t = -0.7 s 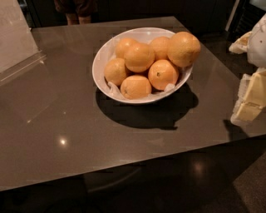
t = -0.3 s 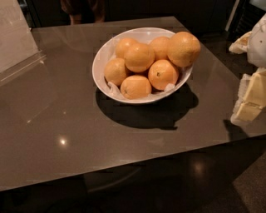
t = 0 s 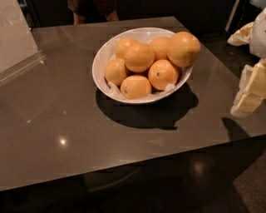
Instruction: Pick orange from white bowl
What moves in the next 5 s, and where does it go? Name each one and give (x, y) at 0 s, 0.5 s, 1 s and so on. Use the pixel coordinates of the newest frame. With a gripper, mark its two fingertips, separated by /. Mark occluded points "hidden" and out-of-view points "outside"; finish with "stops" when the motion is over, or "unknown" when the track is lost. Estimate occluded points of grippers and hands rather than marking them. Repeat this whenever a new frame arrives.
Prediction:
robot gripper: (236, 114)/(228, 41) (225, 88)/(215, 20) (217, 76)/(205, 12) (209, 72)/(196, 11) (202, 67)/(187, 10) (201, 68)/(188, 14) (201, 71)/(189, 20) (196, 73)/(184, 24) (193, 74)/(182, 28) (190, 74)/(181, 31) (186, 71)/(182, 34)

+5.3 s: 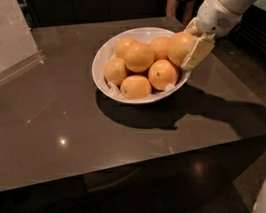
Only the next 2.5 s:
large orange: (184, 49) (184, 49) (183, 48) (186, 48) (196, 52) (202, 55)
robot gripper: (185, 68)/(182, 36) (184, 68)/(182, 36) (184, 67)/(181, 34) (186, 68)/(183, 33) (195, 74)/(193, 34) (201, 79)/(199, 35)

